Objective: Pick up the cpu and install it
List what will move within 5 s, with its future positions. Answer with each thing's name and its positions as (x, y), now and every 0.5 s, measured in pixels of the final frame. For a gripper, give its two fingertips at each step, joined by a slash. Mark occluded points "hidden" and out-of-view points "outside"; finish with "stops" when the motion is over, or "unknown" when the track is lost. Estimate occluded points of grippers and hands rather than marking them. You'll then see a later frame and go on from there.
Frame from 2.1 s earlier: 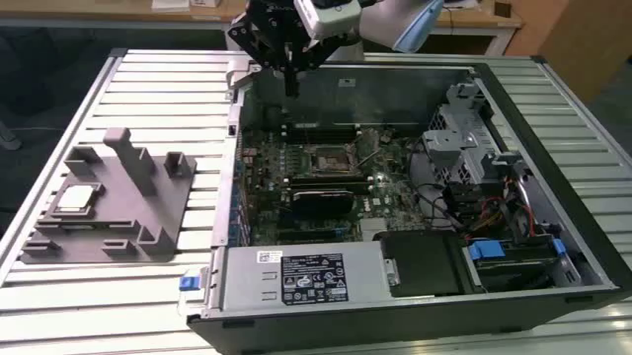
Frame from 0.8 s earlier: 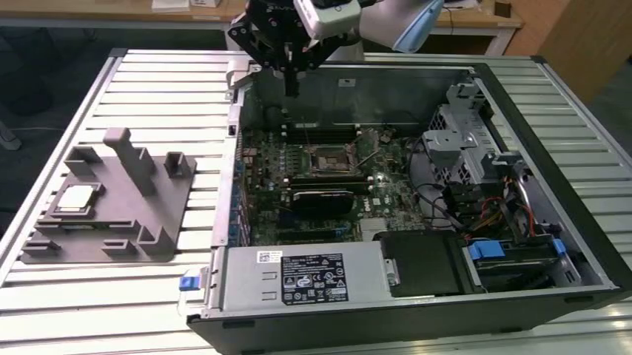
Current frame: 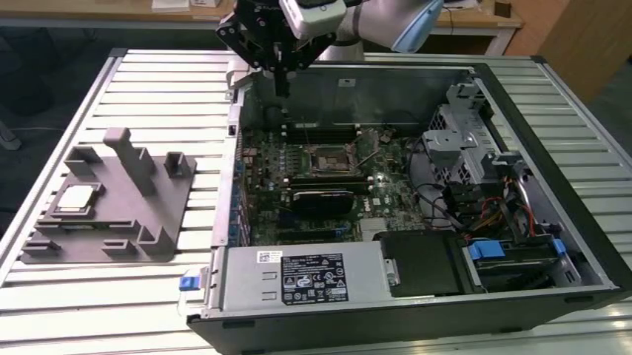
gripper: (281, 93)/(280, 93) (270, 93)/(270, 93) (260, 93)/(259, 93) (249, 93)/(248, 93) (239, 93)/(238, 93) (229, 93)/(229, 93) (219, 93)/(219, 93) (210, 93)/(209, 93) (199, 93)/(198, 93) (188, 93)/(188, 93) (179, 93)/(179, 93)

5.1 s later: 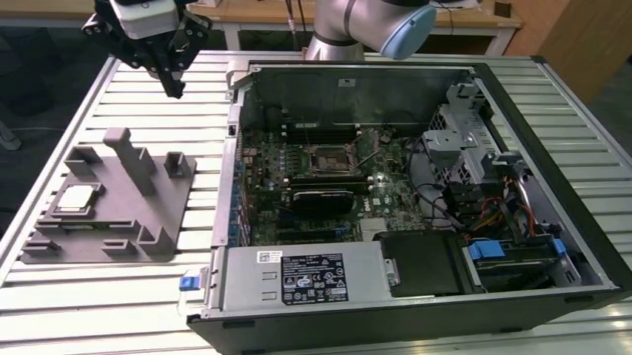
gripper: (177, 93)/(177, 93) (168, 93)/(168, 93) (160, 93)/(159, 93) (150, 94)/(150, 94) (140, 95)/(139, 95) (131, 97)/(131, 97) (123, 100)/(123, 100) (117, 103)/(117, 103) (112, 106)/(111, 106) (107, 109)/(106, 109) (102, 112)/(101, 112)

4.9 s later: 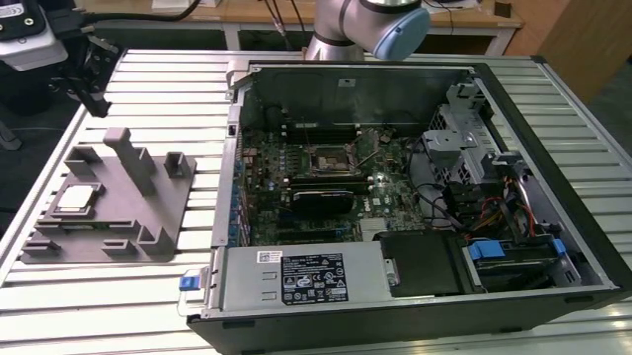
gripper: (103, 111)/(102, 111) (98, 115)/(97, 115) (93, 118)/(92, 118) (88, 120)/(88, 120) (84, 123)/(84, 123) (80, 125)/(80, 125) (76, 127)/(76, 127) (73, 130)/(73, 130) (72, 133)/(72, 133) (72, 137)/(71, 137) (71, 140)/(71, 140)

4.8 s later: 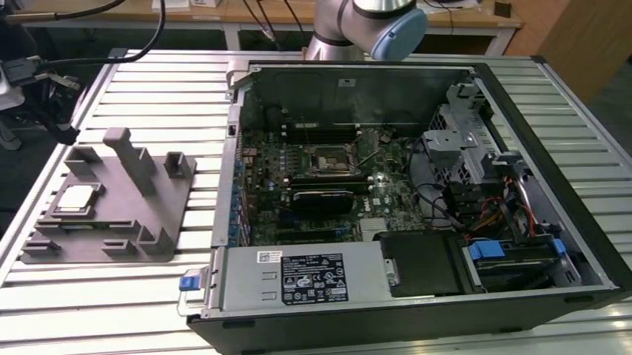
gripper: (71, 139)/(71, 139) (70, 142)/(69, 142) (69, 144)/(68, 144) (69, 144)/(69, 144) (69, 145)/(69, 145) (69, 146)/(69, 146) (68, 147)/(68, 147) (67, 149)/(67, 149) (66, 151)/(66, 151) stops

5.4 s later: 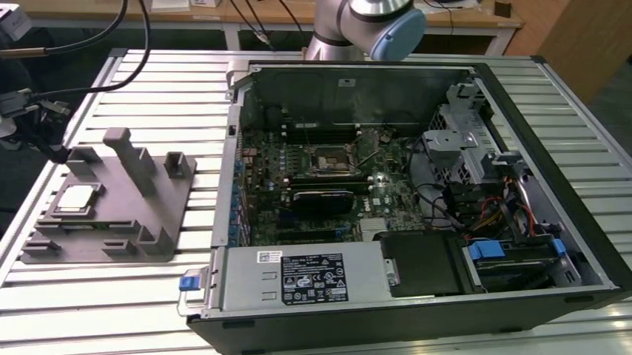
gripper: (64, 158)/(63, 158) (62, 161)/(62, 161) (62, 165)/(62, 165) (63, 168)/(62, 168) (63, 172)/(63, 172) (64, 176)/(64, 176) (65, 180)/(65, 180) (65, 184)/(65, 184) (67, 187)/(67, 187) (70, 191)/(70, 191) (72, 193)/(71, 193)

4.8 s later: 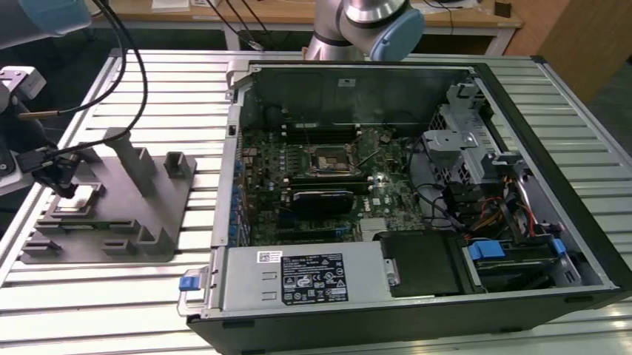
gripper: (71, 192)/(71, 192) (72, 194)/(72, 194) (74, 196)/(73, 196) (74, 196)/(73, 196) (75, 196)/(72, 196) (81, 196)/(67, 196) (86, 196)/(60, 195) (88, 196)/(58, 195) (89, 197)/(59, 196) stops

